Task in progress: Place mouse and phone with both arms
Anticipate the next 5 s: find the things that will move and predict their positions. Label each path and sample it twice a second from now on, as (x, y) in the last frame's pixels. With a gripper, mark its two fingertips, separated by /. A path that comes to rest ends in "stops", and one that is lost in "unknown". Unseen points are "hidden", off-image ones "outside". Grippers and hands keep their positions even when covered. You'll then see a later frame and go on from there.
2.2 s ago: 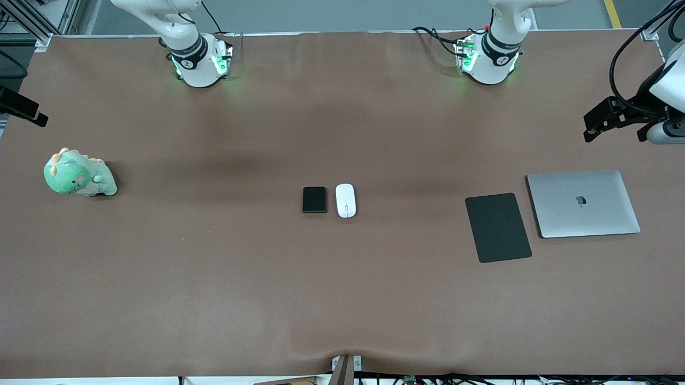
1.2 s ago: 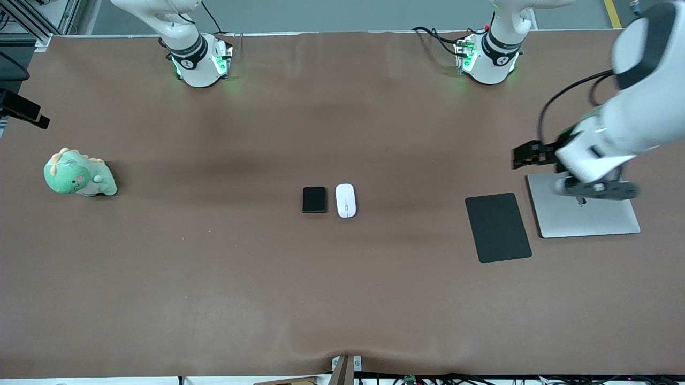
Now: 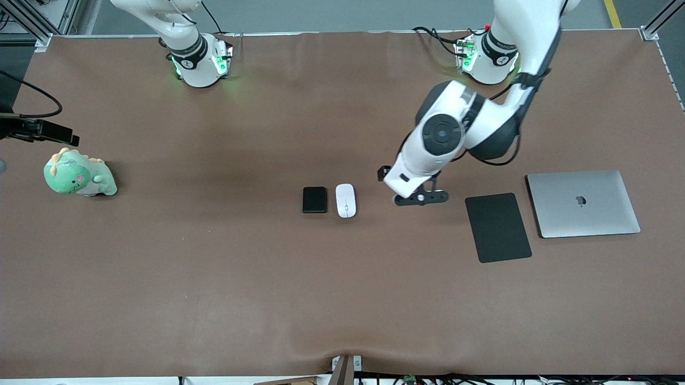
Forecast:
white computer mouse: (346, 200) (346, 200) (346, 200) (346, 200) (346, 200) (346, 201) (347, 202) hidden hidden (529, 222) (517, 225)
robot's left gripper: (389, 179)/(420, 177) (358, 184)/(387, 180) (342, 188)/(370, 184) (333, 197)/(361, 195) (335, 201)/(361, 199) (335, 203)/(359, 201) (338, 204)/(355, 203) (371, 224)/(391, 223) (464, 227)/(485, 226) (521, 226)/(541, 226) (500, 233)/(519, 233)
robot's right gripper: (36, 138)/(77, 142) (63, 146)/(103, 147) (107, 168)/(143, 167) (140, 173)/(177, 172) (161, 180)/(195, 178) (190, 182)/(224, 181) (220, 186)/(253, 185) (248, 190)/(280, 190) (283, 194)/(312, 195) (299, 197)/(326, 197) (302, 198)/(329, 199)

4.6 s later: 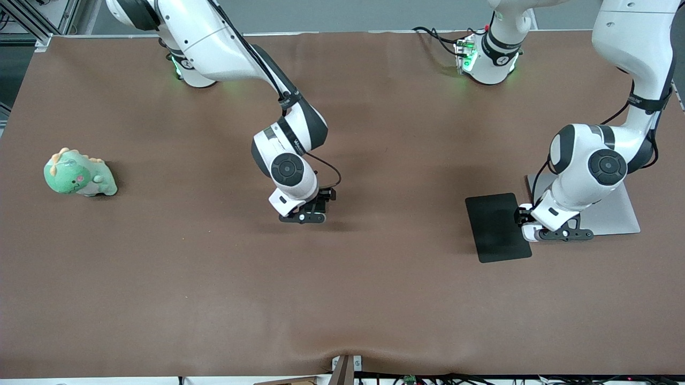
white computer mouse: (529, 222) (515, 225) (501, 227) stops
small black phone: (314, 199) (314, 199) (314, 199) (293, 199) (265, 199) (217, 201) (184, 196) (159, 191) (153, 187) (157, 185) (161, 183)
robot's left gripper: (521, 225)/(540, 225) (495, 233)/(513, 233) (491, 231)/(509, 230) (489, 230)/(508, 229) (515, 235)/(545, 232) (573, 198)/(614, 190) (594, 175)/(638, 166) (591, 147)/(640, 141) (578, 137)/(627, 132) (584, 133)/(633, 128) (583, 133)/(631, 128)
robot's right gripper: (299, 197)/(327, 198) (302, 198)/(329, 199) (303, 202)/(325, 202) (288, 198)/(312, 200) (251, 200)/(275, 204) (205, 201)/(229, 205) (175, 196)/(198, 199) (142, 192)/(164, 194) (143, 187)/(164, 190) (149, 183)/(169, 186) (140, 189)/(165, 192)

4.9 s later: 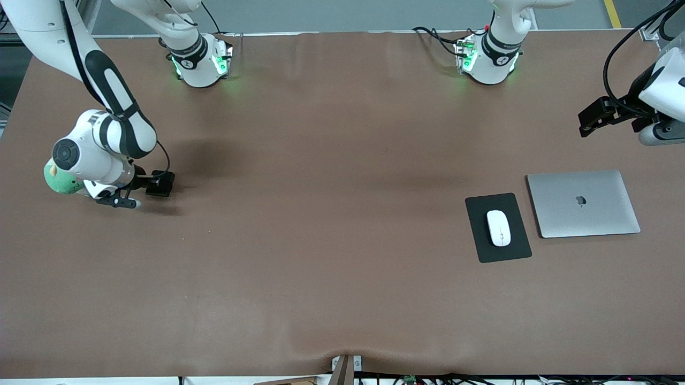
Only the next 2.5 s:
robot's right gripper: (144, 185)/(169, 188) (122, 210)/(149, 212) (83, 222)/(115, 224) (58, 220)/(94, 220) (19, 178)/(61, 177) outside/(35, 132)

